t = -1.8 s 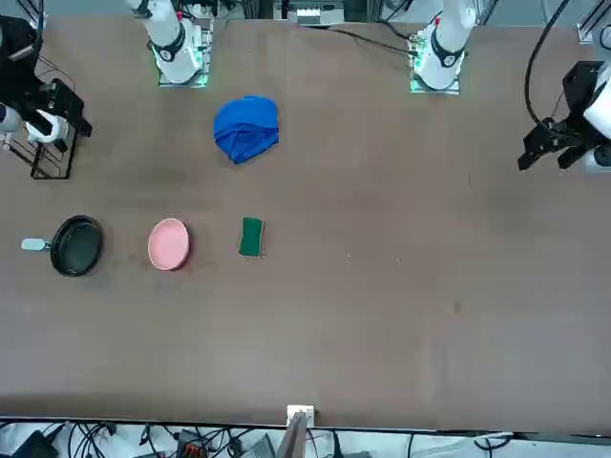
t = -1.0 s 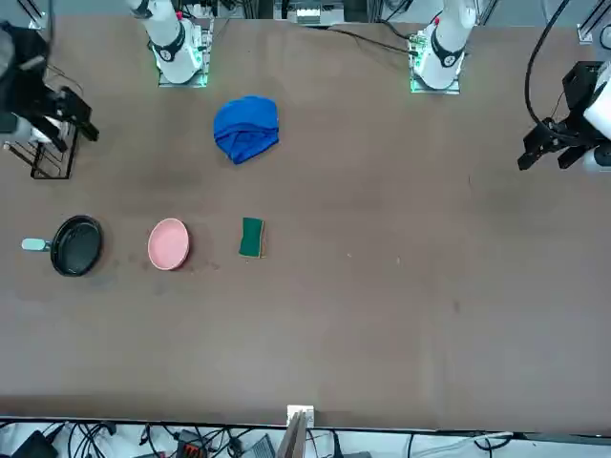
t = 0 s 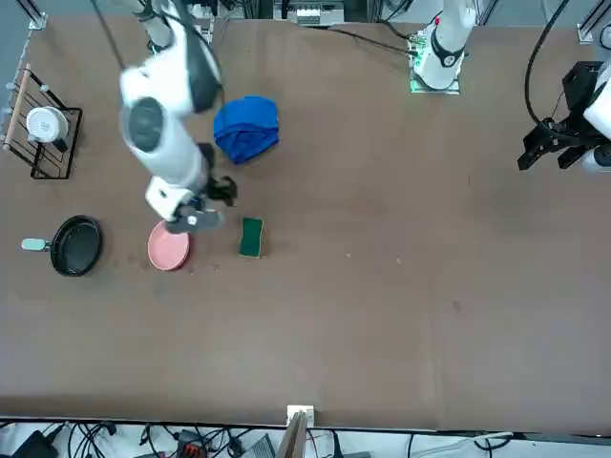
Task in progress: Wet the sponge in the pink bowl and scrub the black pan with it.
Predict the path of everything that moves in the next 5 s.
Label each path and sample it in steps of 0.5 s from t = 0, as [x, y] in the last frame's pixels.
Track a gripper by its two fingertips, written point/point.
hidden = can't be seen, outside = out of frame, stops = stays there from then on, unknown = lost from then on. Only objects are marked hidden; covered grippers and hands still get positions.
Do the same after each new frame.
green and yellow sponge: [251, 238] [251, 238] [251, 238] [251, 238] [251, 238] [251, 238] [250, 239] [233, 240] [187, 244] [164, 244] [165, 244]
left gripper: [233, 204]/[206, 207] [264, 221]/[240, 221] [266, 232]/[241, 231] [265, 235]/[240, 234] [264, 238]/[240, 236] [262, 239]/[243, 237] [257, 239]/[245, 237] [240, 239]/[227, 237] [194, 238]/[181, 239] [171, 238]/[158, 239] [172, 238]/[159, 239]

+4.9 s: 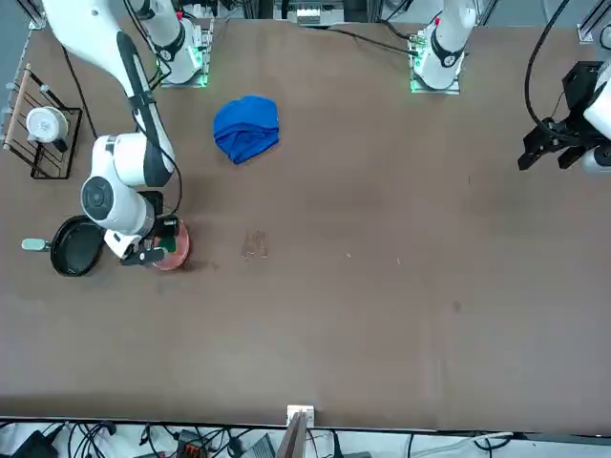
green and yellow sponge: [165, 243] [166, 245] [167, 247] [168, 248] [168, 248] [168, 248] [159, 246] [133, 244] [95, 248] [82, 252] [74, 253]
left gripper: [172, 238]/[158, 239] [173, 240]/[160, 241] [174, 242]/[161, 243] [175, 243]/[161, 244] [175, 243]/[162, 244] [174, 243]/[161, 244] [166, 240]/[152, 241] [141, 236]/[127, 238] [103, 240]/[87, 242] [89, 245]/[74, 247] [80, 247]/[66, 248]

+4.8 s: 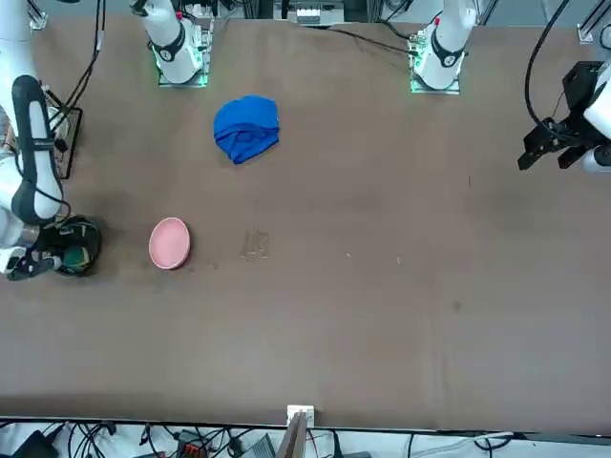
green and yellow sponge: [75, 254] [72, 253] [68, 252] [68, 253] [77, 257] [85, 251] [77, 239] [65, 243] [67, 255] [76, 260] [76, 252]
left gripper: [82, 247]/[68, 249] [79, 246]/[64, 248] [75, 245]/[61, 247] [74, 246]/[60, 248] [83, 249]/[70, 252] [91, 243]/[78, 247] [83, 232]/[70, 236] [71, 236]/[57, 239] [72, 247]/[59, 251] [81, 253]/[68, 257] [80, 244]/[67, 249]

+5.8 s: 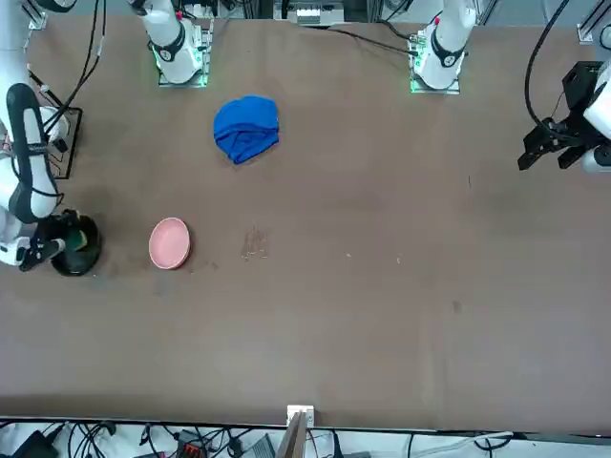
green and yellow sponge: [74, 239] [75, 247] [75, 256] [79, 256] [85, 247] [74, 237] [68, 244] [65, 253] [66, 262] stops
left gripper: [78, 231]/[66, 237] [79, 240]/[67, 245] [80, 248]/[67, 254] [83, 248]/[71, 254] [89, 239]/[77, 246] [78, 228]/[67, 235] [72, 235]/[60, 242] [69, 245]/[58, 251] [70, 254]/[58, 260] [70, 256]/[58, 263] [72, 251]/[59, 258]

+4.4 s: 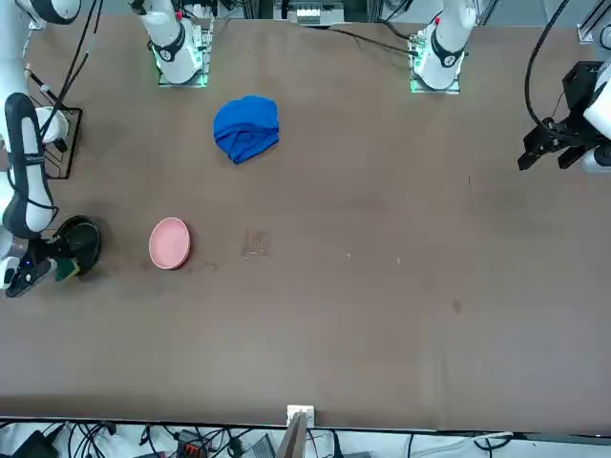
green and yellow sponge: [65, 266] [67, 262] [70, 259] [95, 260] [146, 253] [200, 242] [239, 235] [251, 236] stops
left gripper: [70, 258]/[57, 264] [72, 253]/[59, 260] [74, 247]/[60, 255] [100, 249]/[85, 256] [153, 244]/[137, 249] [207, 236]/[193, 238] [245, 232]/[232, 231] [258, 234]/[245, 233] [260, 234]/[248, 233] stops

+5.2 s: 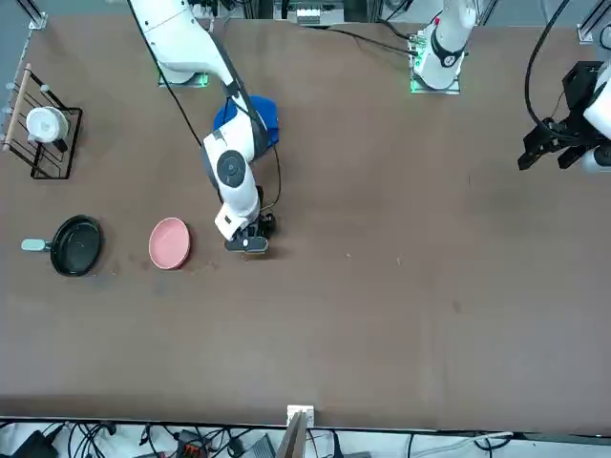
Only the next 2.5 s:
left gripper: [268, 235]/[243, 234] [262, 235]/[236, 235] [218, 241]/[189, 241] [157, 229]/[122, 230] [105, 195]/[66, 196] [76, 155]/[40, 158]

